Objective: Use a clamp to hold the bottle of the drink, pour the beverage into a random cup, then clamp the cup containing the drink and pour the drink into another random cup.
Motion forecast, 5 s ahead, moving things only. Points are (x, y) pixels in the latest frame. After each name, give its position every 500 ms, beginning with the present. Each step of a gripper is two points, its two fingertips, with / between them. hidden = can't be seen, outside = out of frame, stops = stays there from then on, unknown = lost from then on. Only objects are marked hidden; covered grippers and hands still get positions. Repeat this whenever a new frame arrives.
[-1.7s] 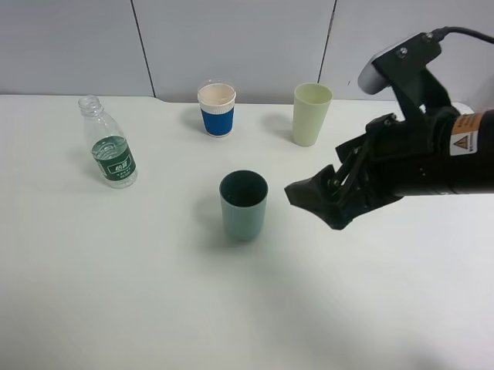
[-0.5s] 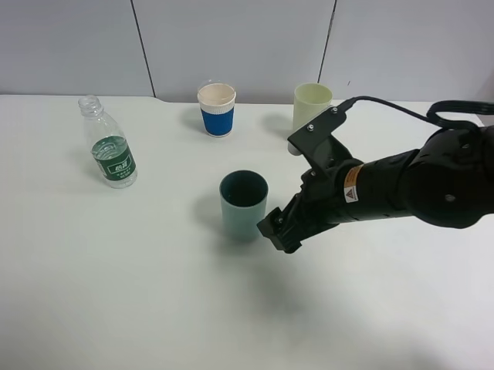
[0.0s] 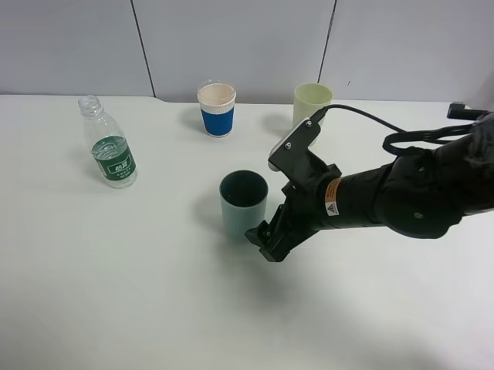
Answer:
teal cup: (244, 205) (244, 205) (243, 204) (240, 204) (239, 206) (239, 208) (239, 208) (235, 209) (232, 202) (237, 181) (244, 151)
black robot gripper: (245, 234)/(255, 224) (227, 241)/(250, 215) (210, 229)/(244, 198) (201, 224)/(240, 190) (202, 227)/(242, 193) (208, 233)/(248, 199) (209, 238)/(250, 203) (208, 233)/(244, 202) (206, 220)/(241, 193) (207, 198)/(244, 173) (210, 166)/(250, 145)

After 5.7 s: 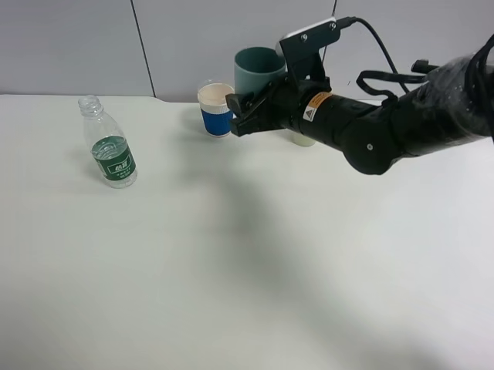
teal cup: (260, 83) (250, 65) (241, 50) (243, 50) (245, 54) (238, 55) (232, 54) (233, 55) (237, 53) (239, 50) (241, 45)
black robot gripper: (225, 96)/(269, 85) (220, 75)/(261, 66) (211, 65)/(252, 53) (214, 67)/(254, 52) (215, 71)/(254, 53) (210, 77)/(246, 52) (208, 82)/(237, 48) (216, 86)/(236, 44) (224, 88)/(237, 40) (228, 87)/(235, 35) (231, 84)/(235, 31)

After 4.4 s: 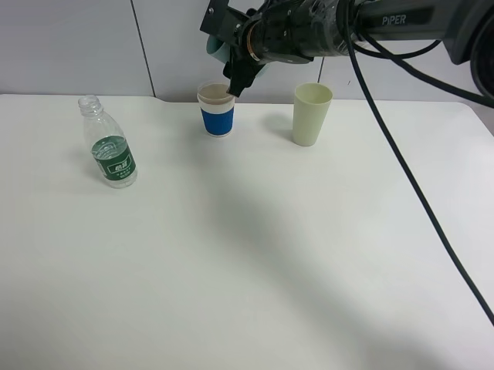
teal cup: (239, 51) (240, 46) (242, 42) (243, 41) (248, 37) (249, 35) (251, 33) (253, 31) stops
black robot gripper: (227, 87)/(235, 36) (230, 85)/(235, 31) (235, 83)/(235, 28) (236, 83)/(235, 26) (243, 79)/(239, 22) (246, 78)/(239, 20) (249, 77)/(239, 19) (252, 76)/(240, 17) (255, 75)/(240, 17) (259, 74)/(240, 16) (262, 73)/(239, 16)

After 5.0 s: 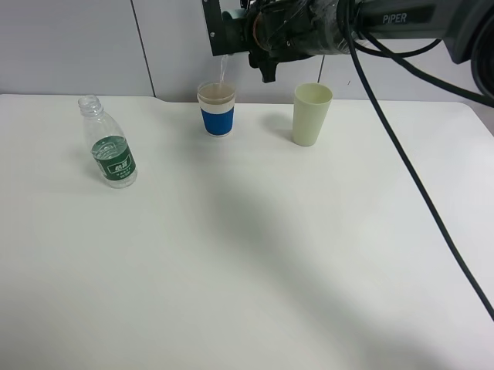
teal cup: (255, 29) (255, 29) (253, 29) (252, 28) (249, 27) (246, 31) (237, 35) (214, 27) (176, 40) (173, 86) (188, 119)
black robot gripper: (262, 73)/(239, 16) (264, 72)/(238, 16) (264, 71)/(235, 16) (265, 70)/(232, 17) (264, 69)/(229, 17) (251, 75)/(232, 18) (220, 73)/(236, 26) (183, 54)/(219, 23) (142, 61)/(185, 37) (147, 103)/(187, 83) (160, 135)/(200, 115)

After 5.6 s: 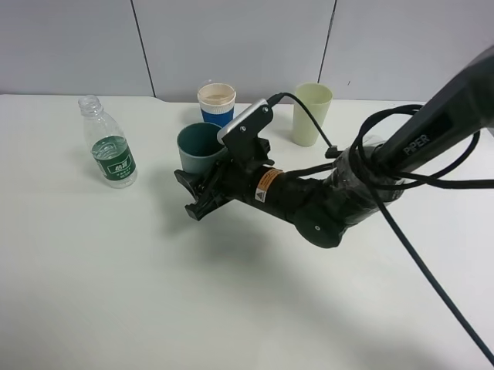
teal cup: (205, 156) (212, 162) (215, 170) (217, 172) (219, 174) (218, 175) stops
black robot gripper: (174, 172)/(215, 151) (184, 176)/(222, 156) (190, 182)/(226, 162) (191, 183)/(228, 164) (192, 184)/(230, 165) (190, 185)/(231, 164) (187, 184)/(229, 159) (203, 160)/(228, 145) (244, 99)/(255, 92) (334, 61)/(339, 54) (396, 45)/(401, 37)

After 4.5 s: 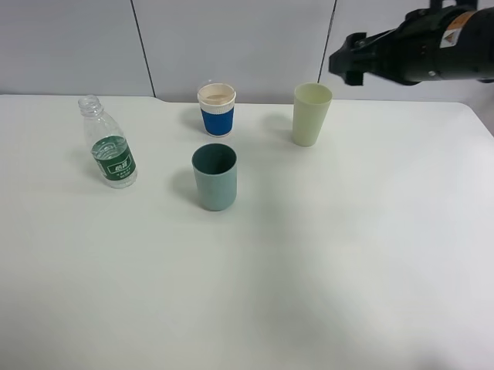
black robot gripper: (329, 62)/(334, 55) (396, 45)/(401, 37) outside outside outside outside outside outside outside outside outside

